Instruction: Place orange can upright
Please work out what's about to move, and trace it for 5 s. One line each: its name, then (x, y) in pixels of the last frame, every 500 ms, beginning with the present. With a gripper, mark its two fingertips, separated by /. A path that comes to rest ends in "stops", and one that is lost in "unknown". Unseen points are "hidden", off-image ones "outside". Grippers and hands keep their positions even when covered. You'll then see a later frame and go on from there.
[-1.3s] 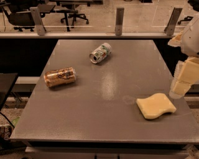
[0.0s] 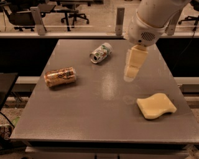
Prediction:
orange can: (60, 77) (60, 77) (60, 77) (60, 77) (60, 77) (60, 77) (60, 77) (60, 77) (61, 75) (62, 73) (65, 67)
robot gripper: (128, 79)/(127, 69) (107, 75)/(106, 65) (90, 76)/(91, 66) (79, 81)/(80, 69) (73, 85)/(73, 73) (67, 89)/(67, 76) (62, 92)/(63, 78) (58, 93)/(59, 80) (57, 89)/(58, 77) (57, 84)/(58, 73) (58, 77)/(60, 66)

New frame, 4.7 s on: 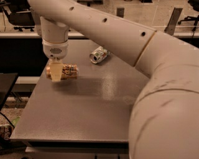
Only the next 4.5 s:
orange can: (62, 72) (66, 66) (69, 62) (73, 63) (78, 67) (79, 71) (80, 75) (79, 77) (80, 79) (79, 80)
robot gripper: (57, 83)/(58, 72) (58, 75)/(60, 64) (59, 70)/(61, 58) (65, 69)/(64, 56) (71, 73)/(69, 59) (72, 77)/(71, 62) (74, 81)/(72, 66) (75, 82)/(73, 67) (76, 84)/(74, 68) (76, 85)/(73, 66)

